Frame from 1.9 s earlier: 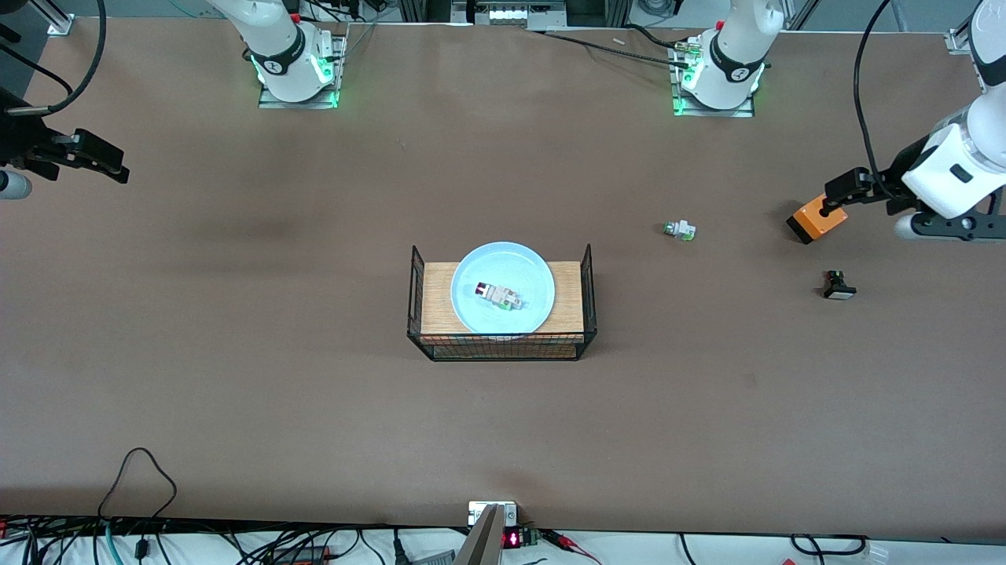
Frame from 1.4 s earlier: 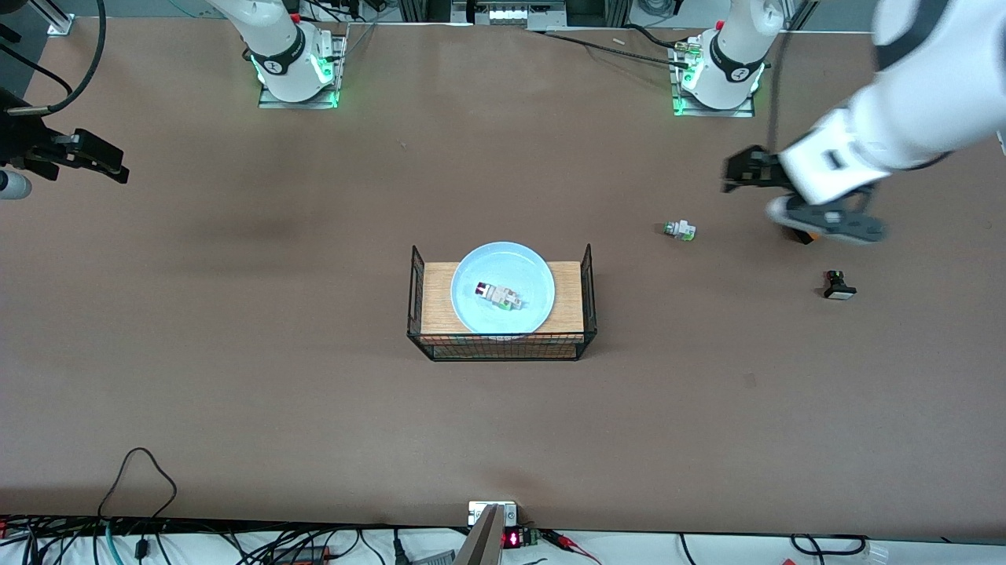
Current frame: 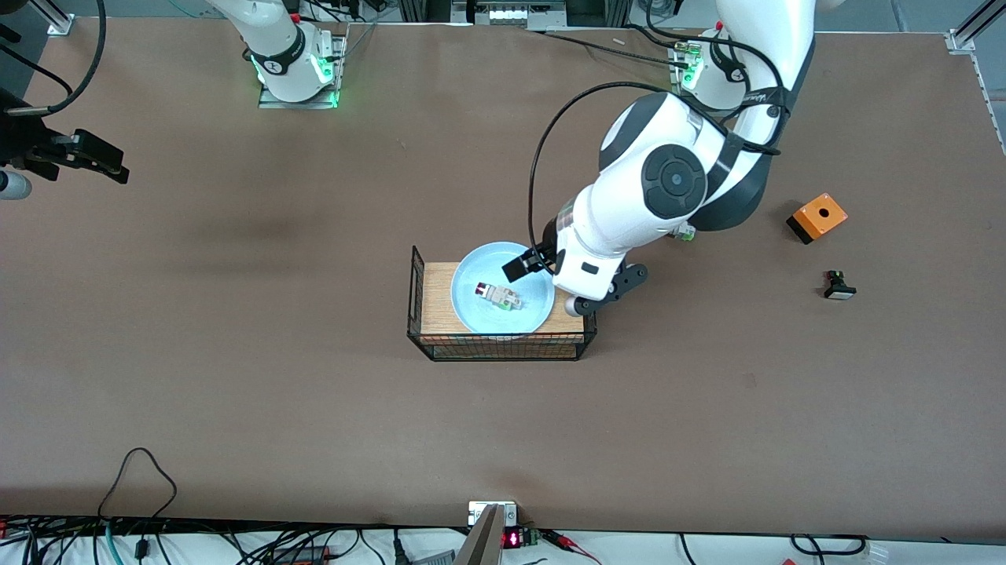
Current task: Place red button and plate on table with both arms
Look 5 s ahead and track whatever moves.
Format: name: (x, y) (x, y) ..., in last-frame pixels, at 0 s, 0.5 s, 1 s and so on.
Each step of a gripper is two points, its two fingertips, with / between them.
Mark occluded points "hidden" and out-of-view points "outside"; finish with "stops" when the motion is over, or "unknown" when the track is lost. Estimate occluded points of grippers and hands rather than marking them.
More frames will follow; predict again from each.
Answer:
red button with white body: (498, 295) (498, 295) (498, 295) (498, 295) (500, 288) (506, 262) hidden (684, 312) (652, 298) stops
robot's left gripper: (512, 271)/(555, 249) (490, 275)/(529, 251) (480, 308)/(509, 275) (481, 304)/(502, 279) (490, 300)/(500, 287) (501, 254)/(515, 243) (605, 243)/(625, 241) (716, 272)/(736, 278) (741, 284)/(756, 290) (738, 282)/(767, 293) (751, 282)/(798, 297)
robot's right gripper: (59, 175)/(123, 178) (59, 175)/(123, 178) (59, 175)/(123, 178) (59, 175)/(123, 178) (58, 175)/(123, 178) (60, 179)/(123, 182) (116, 177)/(170, 189) (328, 165)/(373, 189) (422, 187)/(454, 221) (422, 192)/(453, 227) (420, 194)/(451, 229)

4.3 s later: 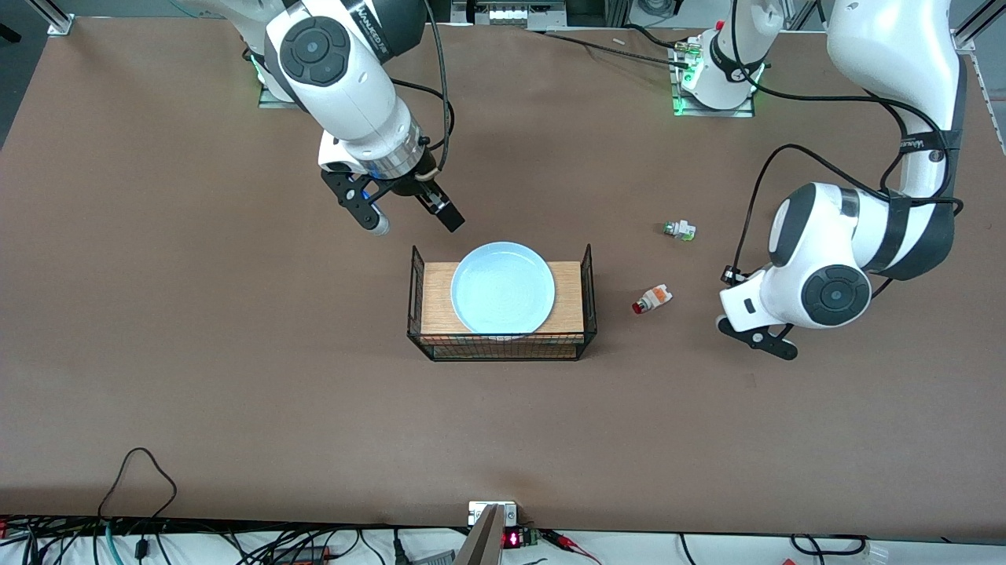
light blue plate: (503, 290) (503, 290) (503, 290) (503, 290) (503, 290) (503, 290) (502, 291) (501, 291) (500, 287) (498, 272) (436, 292)
robot's left gripper: (738, 283)/(757, 291) (742, 281)/(787, 296) (749, 282)/(795, 297) (745, 287)/(791, 302) (745, 287)/(791, 302) (745, 287)/(791, 302) (765, 297)/(815, 312) (821, 251)/(882, 259) (827, 221)/(889, 222) stops
robot's right gripper: (423, 191)/(454, 226) (420, 193)/(452, 229) (420, 194)/(451, 229) (396, 209)/(425, 247) (419, 206)/(449, 242) (450, 221)/(477, 257) (454, 237)/(476, 268) (462, 259)/(469, 268) (465, 262)/(467, 264) (464, 232)/(465, 233) (396, 256)/(397, 257)

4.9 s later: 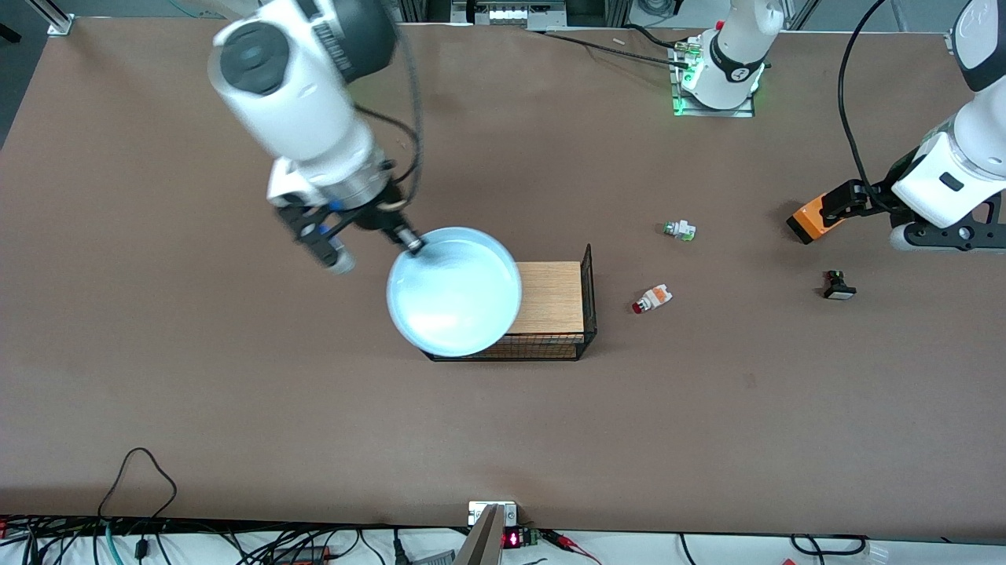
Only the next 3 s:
light blue plate: (454, 292) (327, 292) (222, 271) (241, 273) (258, 268) stops
robot's left gripper: (826, 222)/(888, 223) (826, 222)/(888, 223) (807, 217)/(870, 222) stops
robot's right gripper: (413, 251)/(414, 252) (277, 267)/(279, 267) (152, 259)/(153, 259) (194, 273)/(195, 273) (214, 264)/(219, 264) (176, 266)/(211, 264) (162, 250)/(211, 253)

